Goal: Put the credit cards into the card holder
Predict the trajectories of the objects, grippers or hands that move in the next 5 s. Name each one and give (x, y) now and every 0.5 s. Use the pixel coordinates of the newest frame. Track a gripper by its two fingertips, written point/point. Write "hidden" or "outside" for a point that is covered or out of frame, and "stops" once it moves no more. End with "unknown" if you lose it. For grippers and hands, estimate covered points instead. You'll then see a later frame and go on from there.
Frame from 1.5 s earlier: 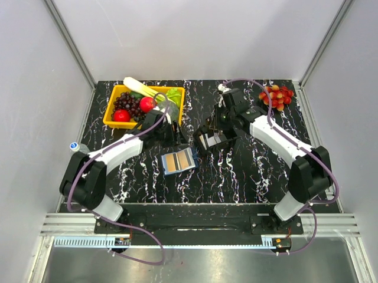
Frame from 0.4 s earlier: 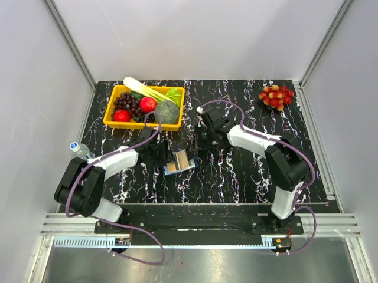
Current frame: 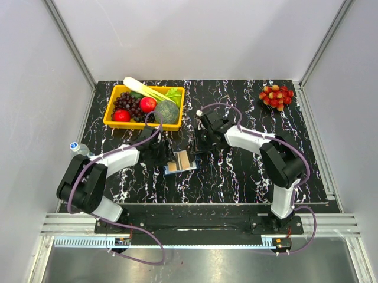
blue card holder: (181, 162) (183, 161) (186, 161) (188, 160) (188, 160) (189, 160) (191, 159) (192, 158) stops
left gripper: (175, 159)/(167, 163) (179, 158)/(170, 161) (182, 156)/(174, 160) (184, 155)/(176, 159) (178, 156)/(170, 158) (180, 156)/(172, 159) (178, 157)/(172, 159) (181, 156)/(175, 158) (187, 153)/(179, 156) (188, 150)/(182, 154) (186, 152)/(180, 154)

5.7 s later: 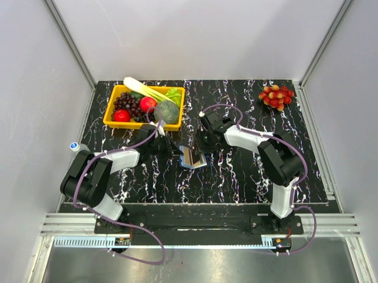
black credit card: (196, 155) (196, 155) (199, 152) (188, 146) (186, 145) hidden hidden hidden hidden (187, 161) (187, 159)
right gripper: (195, 152)/(198, 153) (195, 152)/(198, 153) (198, 150)/(201, 151) (187, 145)/(190, 146) (185, 144)/(188, 145) (181, 144)/(185, 146) (180, 147)/(183, 148) (180, 149)/(183, 150) (184, 152)/(188, 153) (194, 155)/(198, 156) (190, 152)/(194, 153)

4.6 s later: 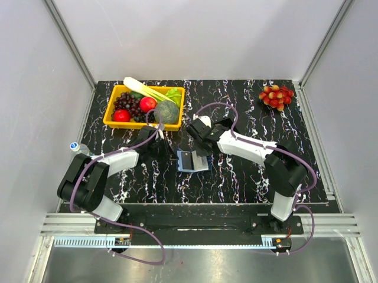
black credit card: (187, 161) (187, 159) (188, 160) (191, 160) (197, 161) (198, 163) (195, 163) (193, 163) stops
left gripper: (178, 158)/(176, 159) (181, 156)/(178, 157) (181, 156)/(178, 157) (181, 156)/(178, 158) (179, 159)/(177, 160) (177, 162)/(175, 164) stops
right gripper: (197, 155)/(201, 156) (189, 151)/(192, 152) (185, 150)/(189, 151) (186, 152)/(190, 153) (193, 155)/(197, 156) (197, 158)/(200, 159) (195, 160)/(199, 161) stops

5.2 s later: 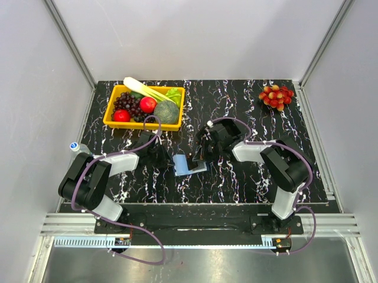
black credit card: (192, 162) (192, 162) (191, 163) (189, 165) (188, 165) (189, 165) (188, 165) (186, 164) (184, 163) (183, 163) (181, 163)
right gripper: (193, 160)/(196, 161) (193, 161)/(196, 162) (191, 162)/(195, 164) (190, 164)/(193, 165) (188, 165)/(193, 165) (189, 166)/(194, 167) (188, 167)/(193, 167) (186, 167)/(191, 168) (184, 165)/(190, 167) (183, 163)/(189, 164) (183, 162)/(188, 163)

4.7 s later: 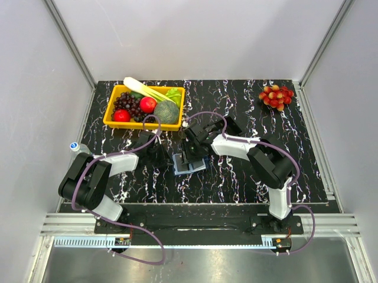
blue card holder: (190, 163) (189, 163) (185, 166) (182, 165) stops
black credit card: (182, 163) (180, 163) (178, 165) (176, 163) (174, 162) hidden hidden hidden hidden hidden hidden
left gripper: (174, 163)/(172, 165) (173, 163)/(171, 165) (170, 163)/(167, 164) (170, 158)/(167, 158) (174, 153)/(170, 154) (190, 157)/(185, 156) (189, 152)/(179, 153) (175, 150)/(167, 154) (171, 158)/(163, 162) (176, 163)/(169, 166) (178, 163)/(171, 167)
right gripper: (182, 163)/(188, 163) (183, 162)/(188, 163) (184, 156)/(190, 158) (189, 160)/(193, 162) (193, 165)/(197, 165) (195, 166)/(199, 168) (198, 167)/(204, 171) (198, 169)/(205, 174) (195, 170)/(203, 176) (190, 171)/(200, 179) (189, 170)/(199, 178)

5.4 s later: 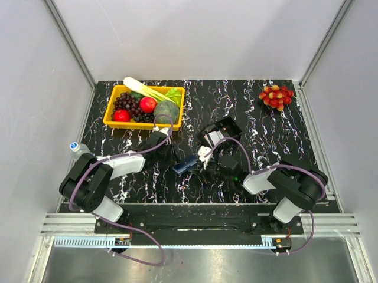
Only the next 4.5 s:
blue card holder: (185, 165) (183, 168) (184, 170) (190, 171) (199, 175) (204, 181) (207, 180) (204, 182) (204, 182) (213, 169)
left gripper: (179, 161)/(173, 165) (180, 162)/(174, 167) (180, 166)/(176, 172) (185, 169)/(182, 175) (193, 171)/(189, 176) (194, 170)/(190, 175) (186, 164)/(179, 170) (194, 171)/(189, 175) (200, 175)/(196, 178) (196, 164)/(190, 169)
right gripper: (190, 170)/(198, 175) (187, 169)/(196, 175) (188, 170)/(197, 177) (194, 169)/(200, 177) (203, 167)/(207, 179) (211, 170)/(212, 182) (220, 177)/(217, 188) (212, 177)/(216, 185) (209, 179)/(215, 183) (217, 167)/(223, 173)

